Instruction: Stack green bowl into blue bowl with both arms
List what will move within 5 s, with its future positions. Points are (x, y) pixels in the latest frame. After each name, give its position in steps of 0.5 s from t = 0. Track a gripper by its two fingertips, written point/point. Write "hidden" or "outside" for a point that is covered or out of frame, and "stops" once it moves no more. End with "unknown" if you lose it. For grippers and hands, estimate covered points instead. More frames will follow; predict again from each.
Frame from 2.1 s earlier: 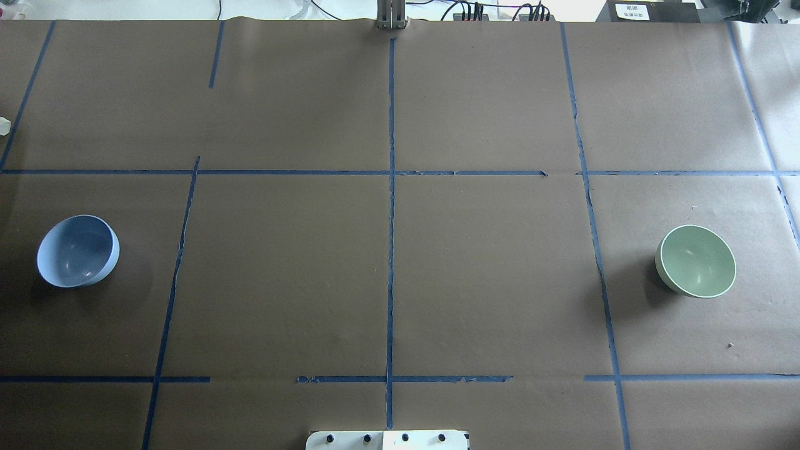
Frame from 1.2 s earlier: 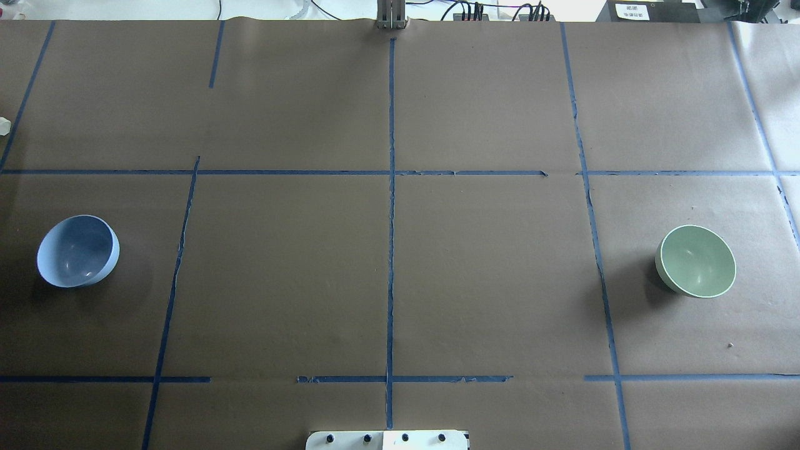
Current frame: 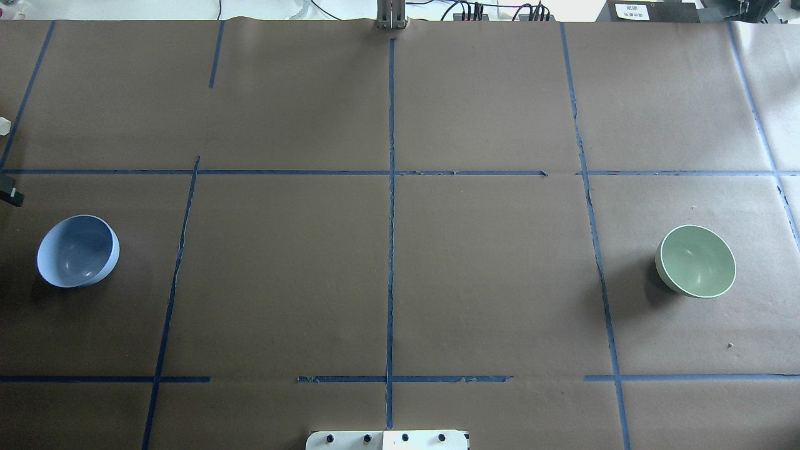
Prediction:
blue bowl: (78, 251) (78, 251) (97, 236) (119, 220) (274, 188) (337, 217) (390, 243) stops
robot's left gripper: outside/(18, 204) (22, 237)/(68, 233) (43, 250)/(75, 248) (93, 230)/(95, 229) (266, 205)/(268, 205) (347, 242)/(349, 242) (360, 251)/(362, 251) (353, 244)/(376, 242) (307, 194)/(349, 185) (296, 185)/(338, 175) (294, 181)/(336, 171)
robot's right gripper: outside outside outside outside outside outside outside outside (749, 200)/(788, 198) (706, 234)/(746, 235) (703, 259)/(742, 259)

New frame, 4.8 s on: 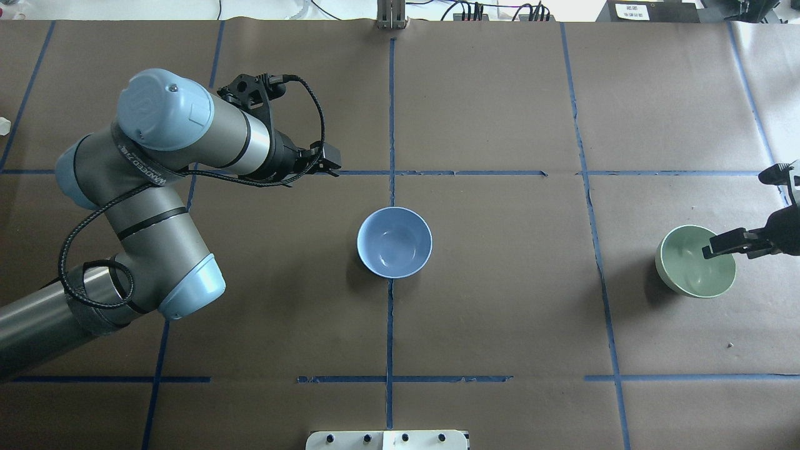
green bowl: (695, 261) (651, 248) (608, 234) (540, 223) (454, 229) (392, 232) (390, 228) (394, 237) stops
robot's left gripper: (295, 182)/(337, 172) (290, 175)/(332, 165) (279, 149)/(321, 135) (254, 113)/(296, 93) (250, 111)/(293, 91) (250, 113)/(293, 93) (250, 113)/(293, 93) (247, 116)/(291, 96) (215, 137)/(257, 123) (80, 135)/(122, 136) outside
robot's right gripper: (703, 253)/(742, 253) (710, 267)/(732, 267) (677, 254)/(679, 254) (520, 230)/(522, 231) (430, 248)/(432, 249) (423, 246)/(425, 246) (422, 244)/(424, 245) (408, 231)/(437, 243) (469, 200)/(511, 222) (649, 150)/(693, 160) outside

